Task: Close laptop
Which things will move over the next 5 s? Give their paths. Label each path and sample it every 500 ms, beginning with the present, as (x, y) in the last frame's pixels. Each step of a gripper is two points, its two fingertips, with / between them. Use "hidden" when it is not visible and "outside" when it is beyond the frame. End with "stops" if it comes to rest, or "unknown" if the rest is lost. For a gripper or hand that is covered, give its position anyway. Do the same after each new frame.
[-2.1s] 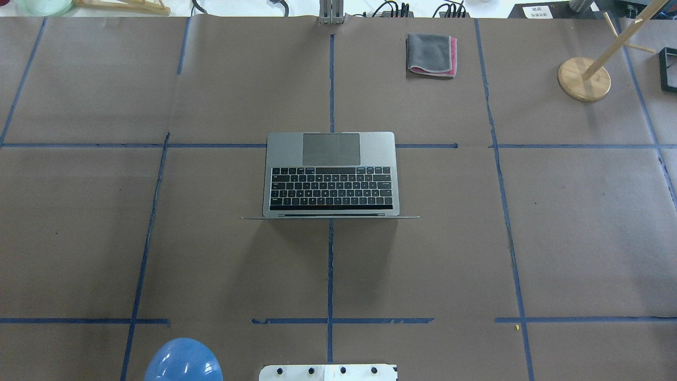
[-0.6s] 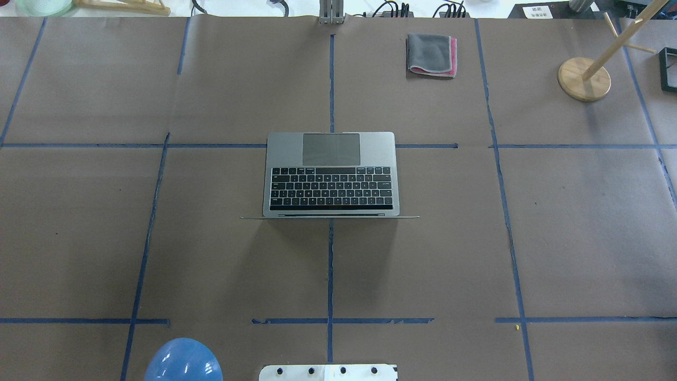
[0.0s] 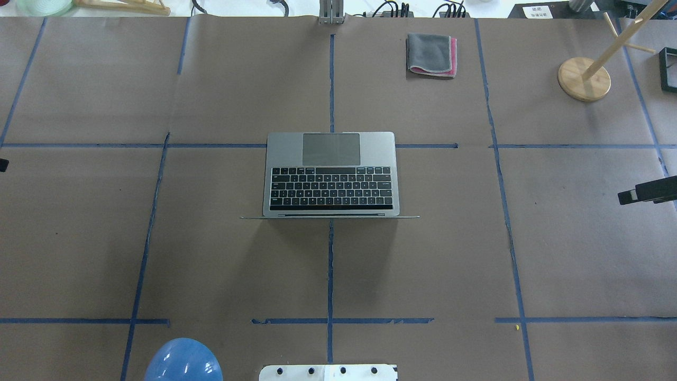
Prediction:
robot's left gripper: outside/(7, 168) (57, 197)/(86, 202) (122, 233)/(152, 235) (188, 255)/(220, 255) (242, 255)/(260, 253) (259, 252)/(259, 252) (259, 251)/(260, 251) (258, 246)/(258, 246) (254, 232)/(254, 232) (257, 213)/(258, 213) (262, 193)/(262, 192)
robot's right gripper: (615, 201)/(645, 200) (552, 225)/(579, 228) (489, 258)/(517, 261) (448, 272)/(475, 276) (405, 268)/(419, 271) (396, 263)/(396, 263) (393, 255)/(393, 255) (390, 237)/(390, 237) (394, 222)/(394, 222) (392, 208)/(392, 208) (396, 194)/(396, 194)

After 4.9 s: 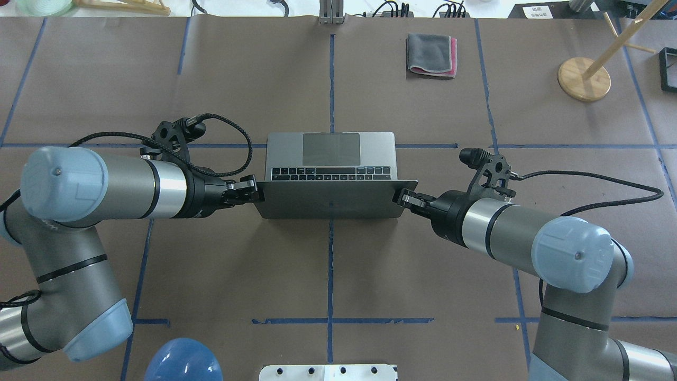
robot's left gripper: (261, 196)/(261, 196) (263, 181)/(263, 180) (261, 168)/(261, 168) (265, 158)/(265, 158) (269, 149)/(269, 149) (274, 149)/(274, 149) (275, 154)/(276, 153) (248, 168)/(271, 160) (174, 182)/(219, 183) (55, 163)/(102, 172) outside
robot's right gripper: (394, 196)/(394, 196) (389, 177)/(389, 177) (384, 160)/(384, 160) (381, 151)/(381, 151) (381, 153)/(381, 153) (381, 156)/(381, 156) (377, 161)/(384, 164) (381, 165)/(416, 174) (434, 168)/(475, 169) (537, 168)/(579, 158) (674, 175)/outside

